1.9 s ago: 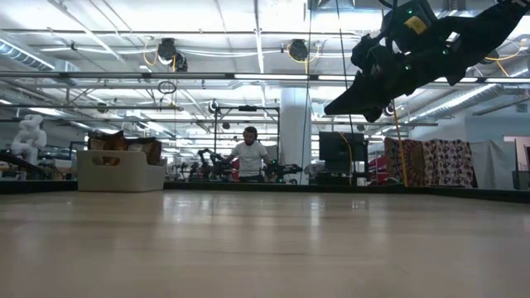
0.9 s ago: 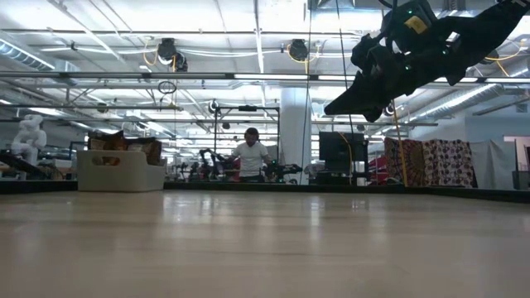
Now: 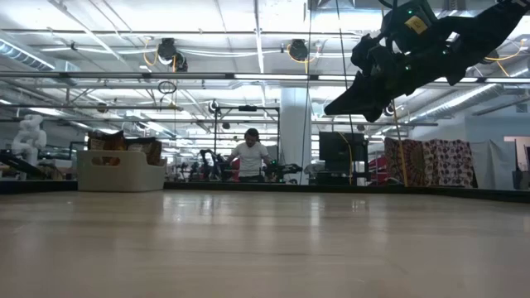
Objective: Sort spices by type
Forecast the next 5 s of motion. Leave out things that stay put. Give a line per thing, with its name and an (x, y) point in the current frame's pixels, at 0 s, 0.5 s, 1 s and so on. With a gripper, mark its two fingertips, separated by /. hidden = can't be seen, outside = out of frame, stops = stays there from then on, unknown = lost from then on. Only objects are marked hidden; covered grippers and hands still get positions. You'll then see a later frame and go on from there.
robot's left gripper: outside outside (125, 10)/(124, 9) (250, 41)/(249, 41) (228, 37)/(228, 36) (197, 57)/(197, 57) (170, 96)/(170, 96) (168, 100)/(168, 100) (160, 96)/(160, 96) (152, 103)/(152, 102) (148, 111)/(149, 110)
robot's right gripper: (326, 109)/(326, 109) (326, 109)/(326, 109) (325, 105)/(325, 105) (323, 99)/(323, 99) (313, 51)/(313, 51) (310, 67)/(310, 67) (336, 110)/(336, 110) (373, 119)/(373, 119) (402, 124)/(402, 124) (408, 112)/(408, 112) (408, 113)/(408, 113)

